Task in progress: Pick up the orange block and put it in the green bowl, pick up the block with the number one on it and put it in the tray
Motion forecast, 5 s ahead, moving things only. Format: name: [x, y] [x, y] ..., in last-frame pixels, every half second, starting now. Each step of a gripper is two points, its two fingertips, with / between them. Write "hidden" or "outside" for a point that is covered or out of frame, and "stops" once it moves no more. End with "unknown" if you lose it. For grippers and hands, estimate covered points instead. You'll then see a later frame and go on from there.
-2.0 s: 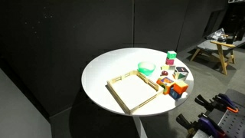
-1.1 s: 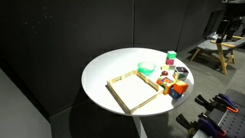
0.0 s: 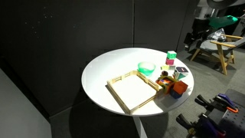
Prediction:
gripper: [198, 48]/[187, 51] [192, 55]/[182, 58] [190, 59]/[180, 63] [190, 61]/[180, 65] [189, 62]/[179, 65] [188, 67]/[179, 71] [189, 72]/[180, 76] [186, 76]/[177, 81] [184, 79]/[176, 85] [184, 82]/[176, 87] [181, 83]/[176, 86]

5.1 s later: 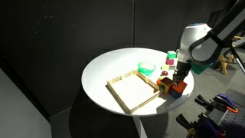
orange block: [180, 87] [180, 81] [179, 74] [176, 70] [171, 67] [167, 65] [163, 64] [160, 63] [157, 62] [156, 62] [154, 61]
gripper: [181, 82]/[176, 86] [182, 78]/[177, 81] [180, 71]/[176, 74] [178, 67]/[173, 70] [173, 65]/[168, 67] [169, 63]/[164, 65] [165, 61]/[160, 64] [161, 60]/[157, 62] [159, 59]/[154, 61] [157, 59]/[153, 61] [155, 58]/[151, 61]

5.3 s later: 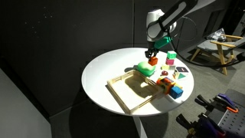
orange block: [153, 61] [147, 68] stops
gripper: [155, 58]/[150, 61] [156, 56]/[149, 60] [157, 55]/[149, 60] [159, 52]/[151, 56] [164, 50]/[156, 53] [171, 48]/[163, 52] [179, 48]/[171, 52] [187, 51]/[178, 55] [190, 57]/[181, 60] [191, 59]/[179, 61] [191, 60]/[179, 61]

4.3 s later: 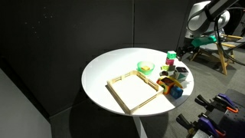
gripper: [191, 59]/[180, 61] [191, 59]/[179, 60] [191, 61]/[179, 62] [191, 62]/[179, 62] [191, 64]/[179, 65] [190, 66]/[178, 67] [190, 68]/[178, 68] [188, 68]/[177, 69] [188, 69]/[176, 71] [187, 71]/[177, 72] [185, 72]/[179, 73]

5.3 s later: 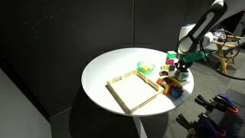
patterned block with number one: [182, 74] [183, 71] [183, 68] [183, 68] [182, 67] [181, 67] [180, 67] [180, 67] [176, 67] [168, 66] [160, 66]
gripper: [185, 72]/[180, 73] [185, 69]/[182, 70] [186, 66]/[183, 67] [186, 65]/[184, 67] [183, 65]/[182, 67] [182, 64]/[182, 66] [182, 64]/[182, 66] [182, 65]/[182, 66] [177, 64]/[177, 66] [169, 63]/[169, 64] [160, 63]/[161, 65]

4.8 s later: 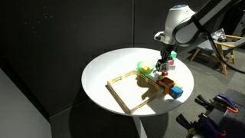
patterned block with number one: [163, 66] [156, 67] [151, 69] [149, 73] [147, 75] [146, 77] [143, 76] [142, 77] [142, 78] [142, 82] [142, 82]
gripper: [163, 63]/[164, 64] [156, 63]/[158, 65] [151, 65]/[153, 67] [149, 68]/[151, 70] [148, 72]/[151, 73] [147, 74]/[149, 75] [143, 72]/[146, 73] [142, 72]/[144, 74] [141, 71]/[146, 75] [139, 69]/[148, 75] [143, 65]/[149, 72]

